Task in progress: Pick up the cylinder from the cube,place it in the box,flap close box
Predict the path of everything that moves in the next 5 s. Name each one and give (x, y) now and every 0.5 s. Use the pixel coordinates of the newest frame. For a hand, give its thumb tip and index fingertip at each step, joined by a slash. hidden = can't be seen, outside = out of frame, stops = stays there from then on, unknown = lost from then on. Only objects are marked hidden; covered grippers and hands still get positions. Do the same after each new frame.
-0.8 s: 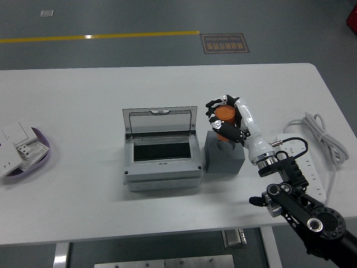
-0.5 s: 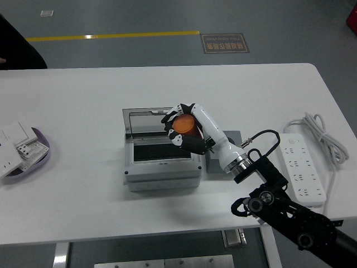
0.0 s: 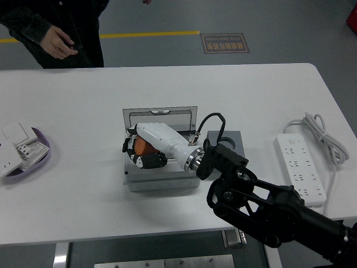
orange cylinder: (147, 146) (155, 147) (156, 148) (152, 150) hidden hidden hidden hidden hidden hidden hidden
transparent hinged box lid: (160, 121) (160, 121) (160, 121) (160, 121) (160, 121) (160, 121) (159, 126) (166, 147) stops
white and black robot hand: (129, 154)/(123, 150) (139, 155)/(133, 149) (143, 158)/(137, 147) (131, 153)/(127, 134) (120, 123)/(117, 100) (143, 117)/(142, 98) (143, 136)/(140, 116) (155, 159)/(146, 138) (193, 111)/(188, 94) (226, 83)/(225, 70) (250, 87)/(251, 72)
human hand on the left: (73, 44)/(77, 52) (110, 82)/(102, 102) (136, 106)/(120, 133) (139, 108)/(124, 136) (139, 107)/(123, 135) (138, 108)/(123, 136) (139, 111)/(123, 136) (130, 109)/(108, 133) outside outside outside
human hand on the right: outside outside (178, 105)/(200, 129) (180, 106)/(198, 131) (182, 104)/(199, 131) (183, 104)/(199, 133) (183, 106)/(201, 132) (185, 107)/(203, 130) outside outside outside

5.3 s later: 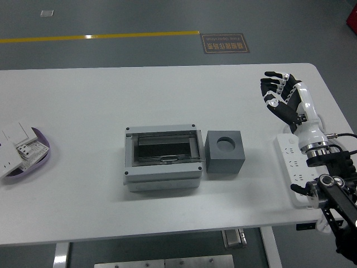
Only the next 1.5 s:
white and black robot hand: (263, 90)/(265, 73) (287, 92)/(292, 74) (287, 90)/(293, 72) (273, 90)/(278, 72)

